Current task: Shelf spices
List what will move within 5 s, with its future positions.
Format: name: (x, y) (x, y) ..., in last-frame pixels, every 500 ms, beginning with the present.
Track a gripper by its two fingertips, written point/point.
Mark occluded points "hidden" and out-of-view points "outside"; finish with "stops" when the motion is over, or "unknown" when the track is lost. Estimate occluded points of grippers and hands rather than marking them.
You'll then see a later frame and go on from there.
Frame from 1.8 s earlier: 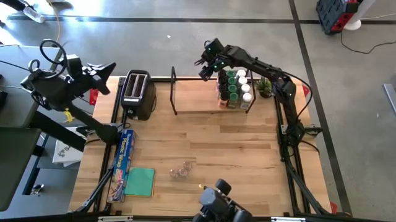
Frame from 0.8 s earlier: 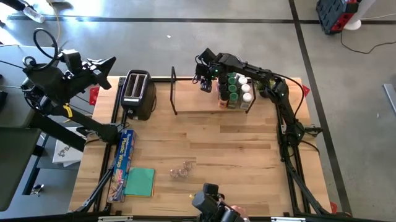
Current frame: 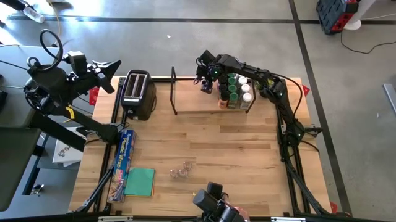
small clear spice jar: (187, 166) (187, 166) (187, 166) (187, 166) (187, 166) hidden (186, 164) (182, 153) (181, 152) (181, 152) hidden
robot's left gripper: (121, 61)/(121, 61) (123, 62)/(123, 62) (126, 64)/(127, 64) (126, 66)/(126, 66) (123, 88)/(123, 88) (121, 107)/(121, 107) (122, 104)/(122, 104) (127, 104)/(127, 104) (149, 129)/(149, 129) (177, 146)/(176, 148) (180, 148)/(176, 157)
robot's right gripper: (203, 86)/(205, 79) (205, 84)/(208, 75) (202, 76)/(206, 67) (198, 74)/(201, 64) (191, 138)/(184, 127) (186, 173)/(180, 163) (189, 165)/(184, 156) (186, 150)/(184, 140) (206, 144)/(209, 132) (243, 159)/(248, 151) (250, 157)/(255, 149)

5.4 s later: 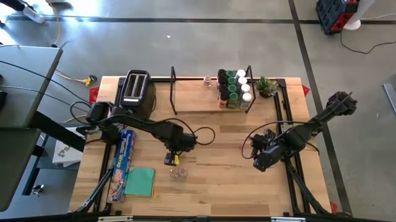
robot's left gripper: (178, 145)/(177, 155) (179, 149)/(177, 159) (183, 148)/(182, 158) (189, 149)/(187, 159) (188, 150)/(187, 159) (189, 149)/(188, 154) (190, 145)/(189, 151) (202, 110)/(203, 114) (205, 94)/(207, 97) (208, 84)/(210, 89) (208, 82)/(210, 87)

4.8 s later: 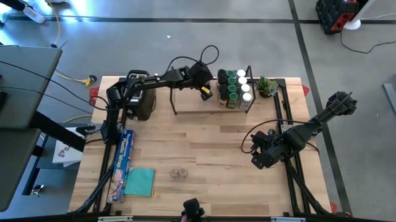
robot's left gripper: (207, 80)/(210, 86) (205, 95)/(206, 96) (207, 96)/(207, 96) (210, 89)/(210, 89) (210, 88)/(210, 88) (170, 140)/(170, 140) (169, 166)/(168, 175) (171, 169)/(173, 181) (174, 166)/(176, 177) (170, 160)/(173, 167) (192, 125)/(194, 131)
robot's right gripper: (252, 153)/(257, 146) (251, 152)/(256, 144) (252, 154)/(257, 146) (252, 154)/(257, 146) (251, 153)/(256, 145) (247, 143)/(252, 135) (248, 146)/(253, 138) (249, 149)/(254, 140) (249, 149)/(254, 140) (250, 151)/(255, 142) (248, 147)/(253, 139)

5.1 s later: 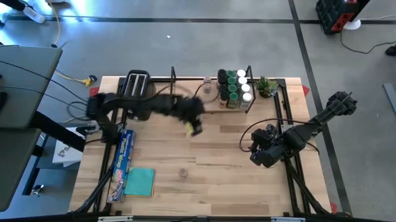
robot's left gripper: (198, 116)/(201, 122) (206, 98)/(209, 104) (208, 91)/(212, 98) (206, 91)/(210, 99) (213, 96)/(214, 98) (211, 93)/(211, 94) (211, 97)/(211, 98) (200, 90)/(200, 91) (198, 85)/(198, 85) (202, 83)/(202, 83) (201, 83)/(201, 83)

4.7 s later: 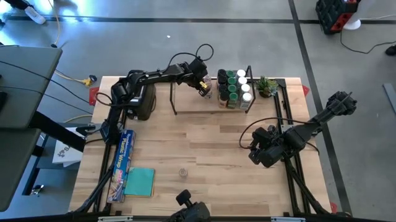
robot's left gripper: (202, 84)/(202, 84) (200, 80)/(200, 80) (199, 101)/(199, 101) (176, 139)/(176, 139) (181, 154)/(180, 158) (176, 156)/(172, 169) (175, 160)/(172, 173) (184, 167)/(180, 179) (188, 168)/(183, 180) (188, 168)/(185, 178) (188, 171)/(187, 176)

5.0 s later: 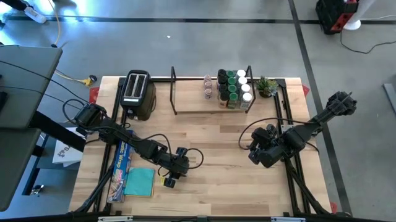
small clear spice jar: (183, 173) hidden hidden hidden hidden hidden hidden (209, 104) stops
robot's left gripper: (188, 171)/(187, 176) (188, 162)/(187, 167) (203, 120)/(204, 125) (212, 100)/(214, 104) (211, 95)/(213, 98) (212, 97)/(214, 101) (213, 95)/(216, 102) (208, 84)/(212, 91) (188, 83)/(191, 87) (151, 82)/(152, 84) (132, 82)/(133, 85)
robot's right gripper: (247, 146)/(253, 138) (247, 145)/(252, 137) (246, 143)/(252, 135) (246, 143)/(252, 135) (246, 144)/(252, 136) (247, 144)/(252, 136) (247, 144)/(252, 136) (247, 143)/(253, 135) (252, 140)/(256, 132) (277, 117)/(277, 115) (265, 121)/(265, 121)

